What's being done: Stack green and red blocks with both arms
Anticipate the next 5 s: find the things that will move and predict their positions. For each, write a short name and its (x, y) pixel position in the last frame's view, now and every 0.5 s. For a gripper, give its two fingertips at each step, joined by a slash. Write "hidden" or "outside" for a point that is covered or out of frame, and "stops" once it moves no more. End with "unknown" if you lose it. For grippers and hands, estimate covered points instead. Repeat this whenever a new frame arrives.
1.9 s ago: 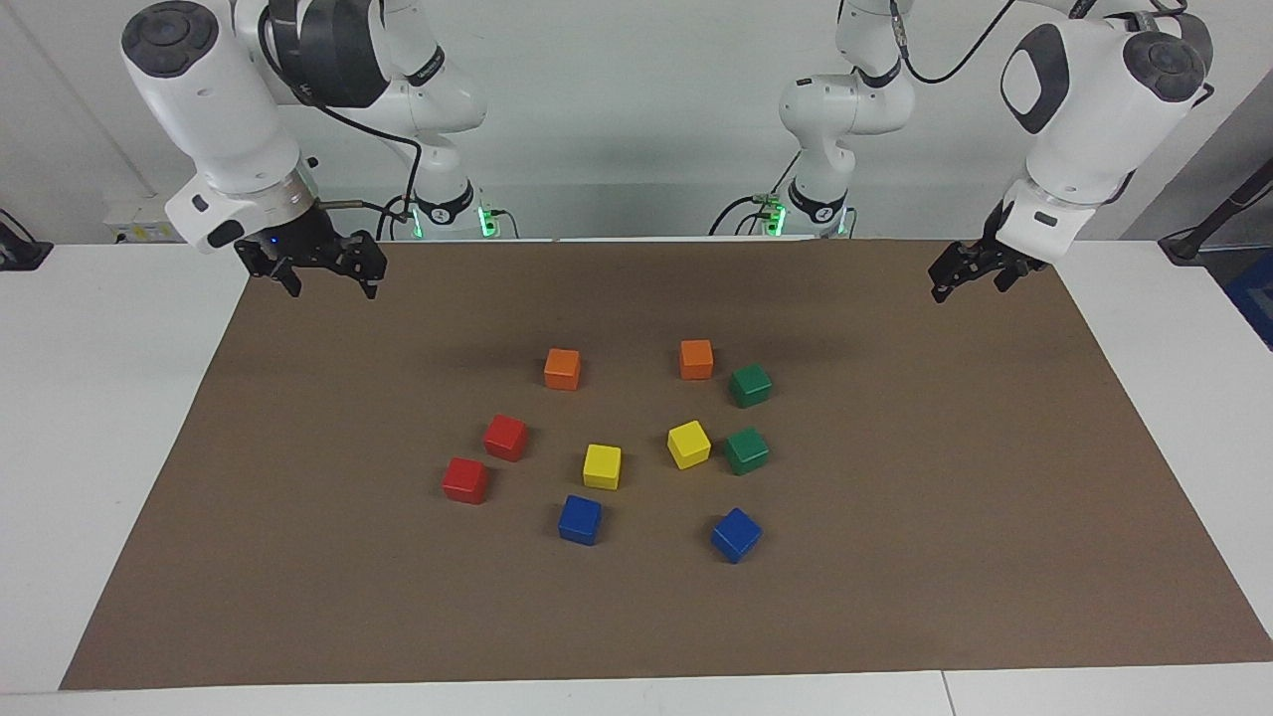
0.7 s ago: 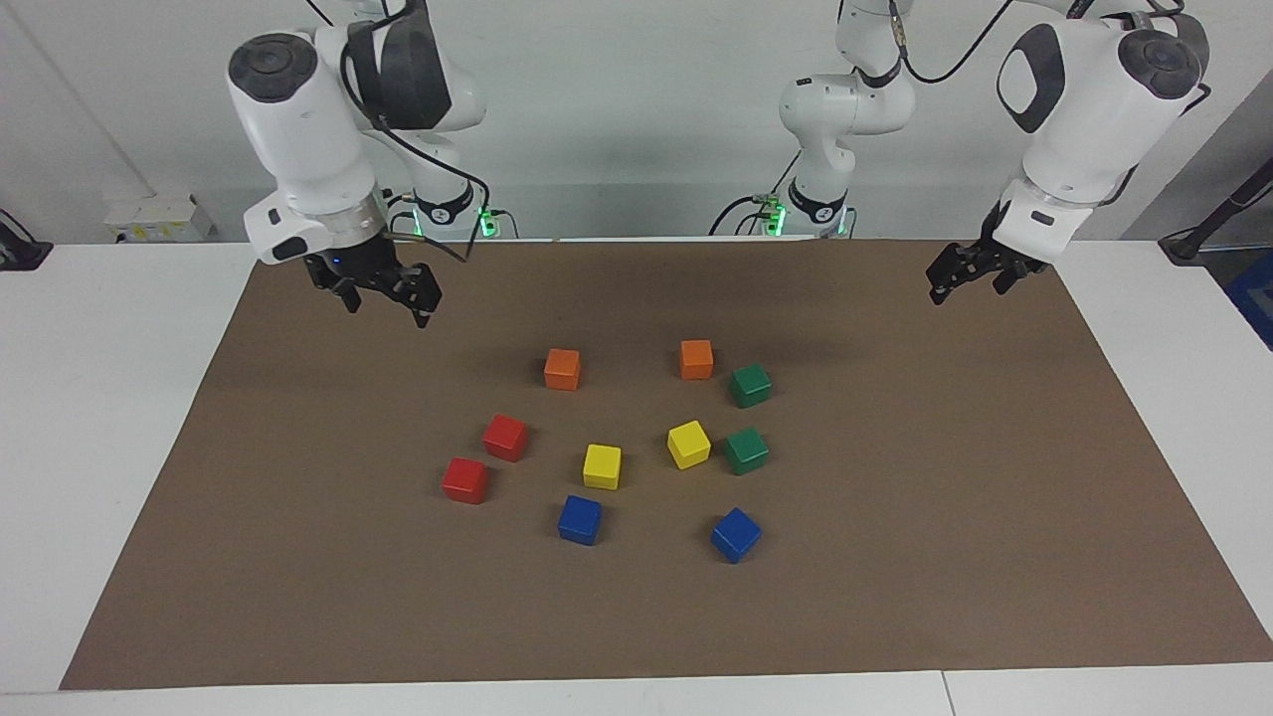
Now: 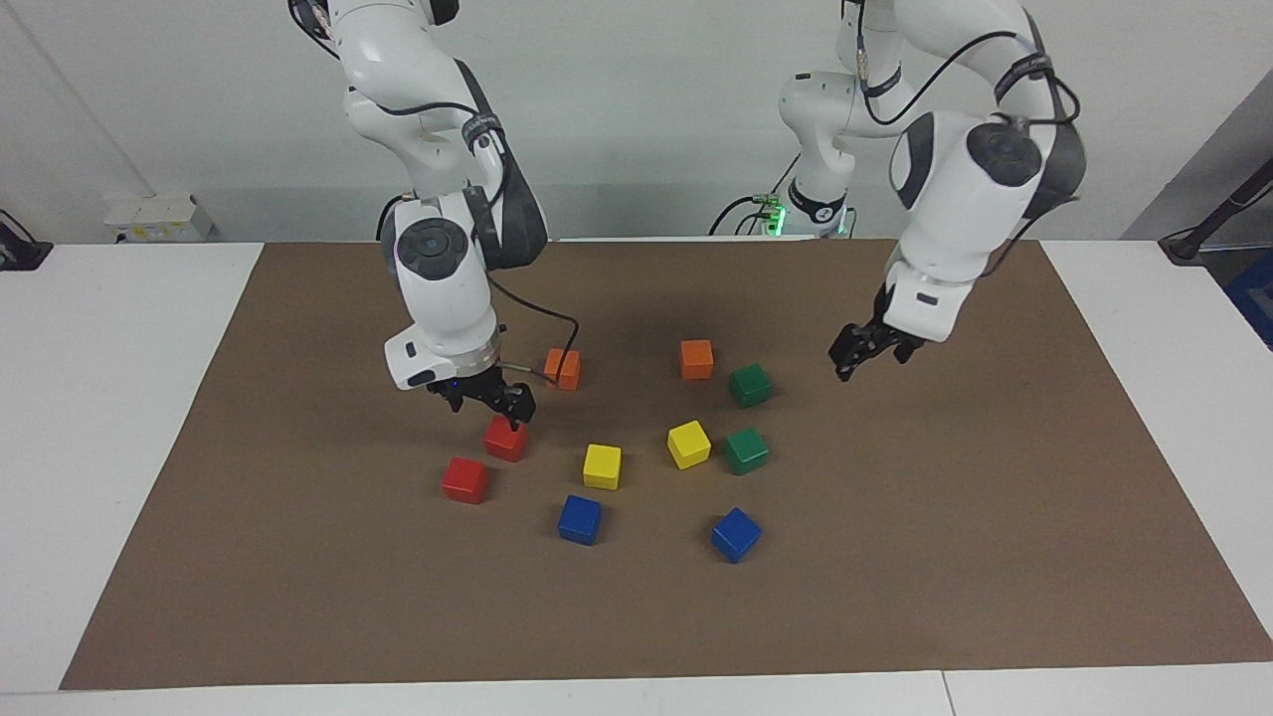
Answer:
red block: (505, 438) (505, 438) (505, 439) (499, 435) (363, 400) (322, 418) (334, 450) stops
green block: (746, 450) (746, 450) (746, 450) (746, 450) (778, 442) (921, 428) (953, 434) stops
robot's left gripper: (796, 410)/(847, 391) (753, 460)/(801, 438) (738, 465)/(783, 442) (729, 463)/(774, 441) (749, 455)/(774, 440) (907, 433)/(938, 425) (937, 436)/(969, 433) (937, 441)/(967, 438) (935, 440)/(987, 434) (781, 422)/(830, 403) (746, 413)/(792, 395)
robot's right gripper: (463, 420)/(516, 438) (479, 437)/(531, 454) (488, 445)/(527, 457) (491, 445)/(520, 454) (350, 397)/(385, 401) (314, 428)/(346, 431) (322, 460)/(354, 463) (303, 452)/(359, 457) (369, 434)/(429, 445) (434, 464)/(490, 480) (442, 487)/(495, 502)

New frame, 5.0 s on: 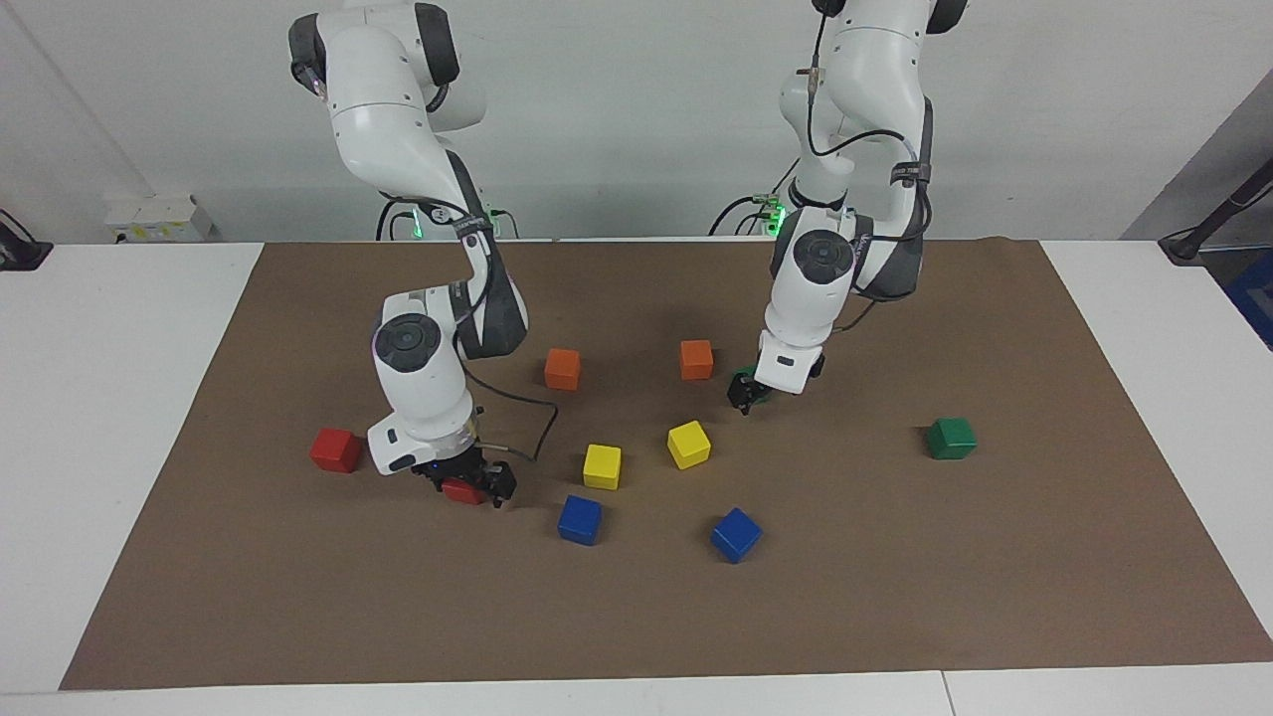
red block: (465, 479) (465, 481) (460, 477) (325, 429) (321, 434) stops
green block: (750, 386) (750, 386) (750, 386) (805, 386) (939, 393) (960, 407) (964, 416) stops
robot's left gripper: (745, 412)/(791, 394) (732, 404)/(776, 385) (732, 404)/(765, 389) (771, 400)/(797, 389) (932, 402)/(963, 399) (943, 417)/(975, 414) (946, 430)/(977, 427) (950, 432)/(981, 429) (945, 435)/(987, 431) (956, 414)/(1010, 409) (972, 306)/(1030, 301)
robot's right gripper: (443, 487)/(495, 502) (451, 493)/(485, 503) (436, 484)/(468, 492) (299, 433)/(334, 438) (315, 449)/(348, 453) (316, 451)/(349, 455) (314, 452)/(346, 457) (313, 453)/(344, 460) (312, 453)/(343, 461) (302, 448)/(352, 462) (289, 431)/(342, 445)

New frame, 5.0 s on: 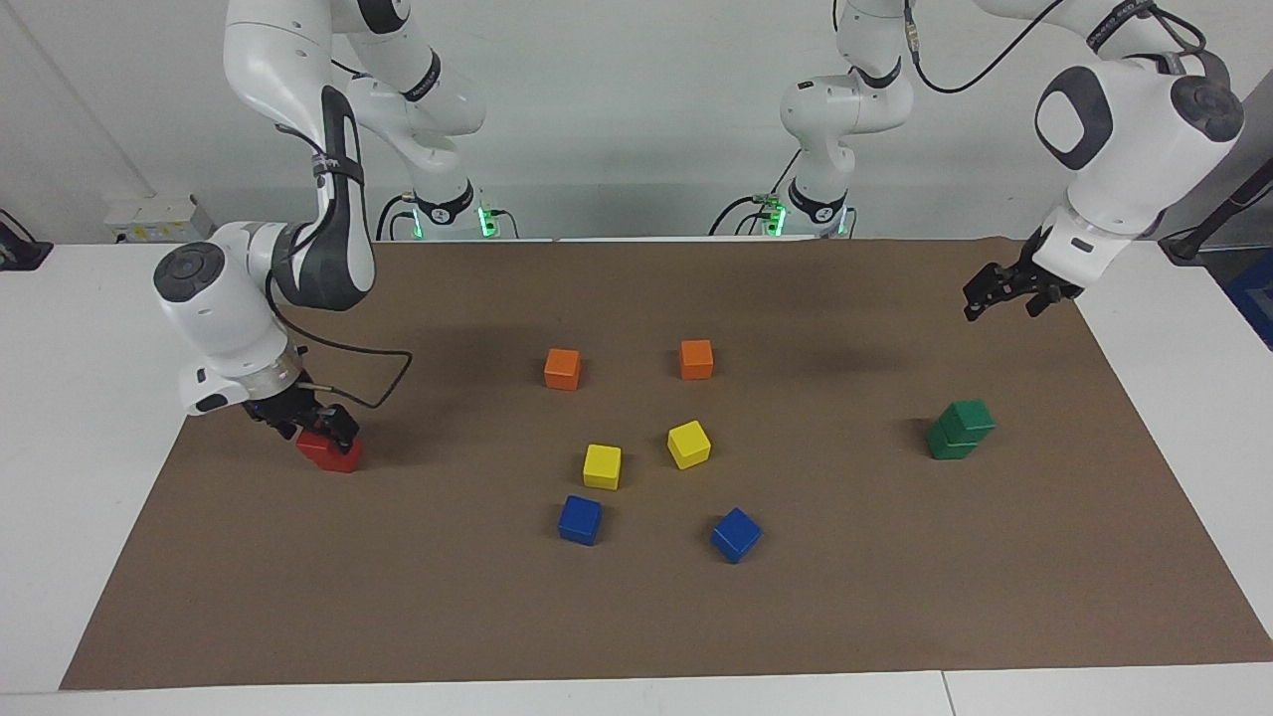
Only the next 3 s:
robot's left gripper: (973, 309)/(1030, 305) (955, 295)/(1013, 291) (962, 296)/(1022, 292) (959, 291)/(1020, 288) (962, 288)/(1024, 285) (947, 278)/(1011, 277) (932, 279)/(997, 277)
robot's right gripper: (290, 432)/(343, 446) (278, 362)/(340, 371) (288, 291)/(355, 296) (300, 286)/(367, 290) stops

